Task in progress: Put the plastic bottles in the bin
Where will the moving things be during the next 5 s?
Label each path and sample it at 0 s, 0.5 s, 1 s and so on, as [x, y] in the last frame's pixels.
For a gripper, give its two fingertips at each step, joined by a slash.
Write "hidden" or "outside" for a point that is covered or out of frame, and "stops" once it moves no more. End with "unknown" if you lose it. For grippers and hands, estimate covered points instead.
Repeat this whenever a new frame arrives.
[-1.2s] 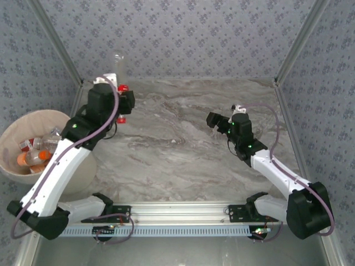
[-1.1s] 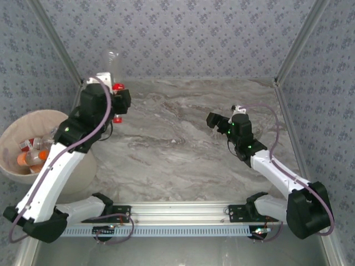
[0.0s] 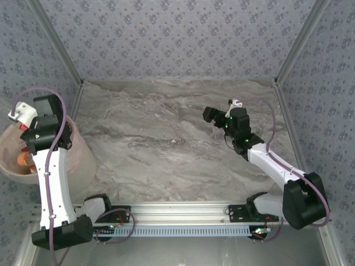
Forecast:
clear plastic bottle with red label: [22, 122] [30, 123] [37, 125] [44, 126] [44, 123] [42, 125] [40, 125] [35, 134] [35, 137] [36, 135] [36, 134]
robot's left gripper: [25, 134]/[34, 121] [32, 135]/[41, 119] [28, 135]/[43, 111] [33, 112]/[51, 91] [28, 114]/[41, 92] [33, 126]/[45, 103] [22, 100]/[34, 79] [20, 117]/[30, 94] [25, 123]/[33, 99] [38, 118]/[47, 95] [93, 86]/[113, 79]
robot's right gripper: [207, 108]/[223, 112] [205, 108]/[222, 112] [204, 109]/[221, 113] [203, 108]/[219, 112] [200, 107]/[216, 111] [198, 108]/[214, 112] [197, 109]/[213, 113] [197, 109]/[213, 112] [197, 110]/[213, 114] [199, 111]/[215, 114] [209, 110]/[227, 112]

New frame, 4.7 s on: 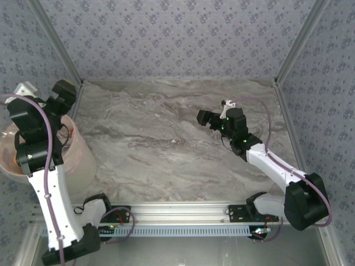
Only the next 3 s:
robot's left gripper: [48, 102]/[62, 82] [119, 90]/[140, 89] [108, 116]/[128, 115] [101, 126]/[120, 124] [100, 129]/[118, 127] [95, 127]/[113, 123] [94, 127]/[113, 122]
robot's right gripper: [200, 111]/[217, 113] [220, 112]/[239, 115] [246, 124]/[266, 130] [246, 129]/[265, 135] [241, 125]/[260, 128] [238, 127]/[256, 128] [236, 123]/[255, 124]

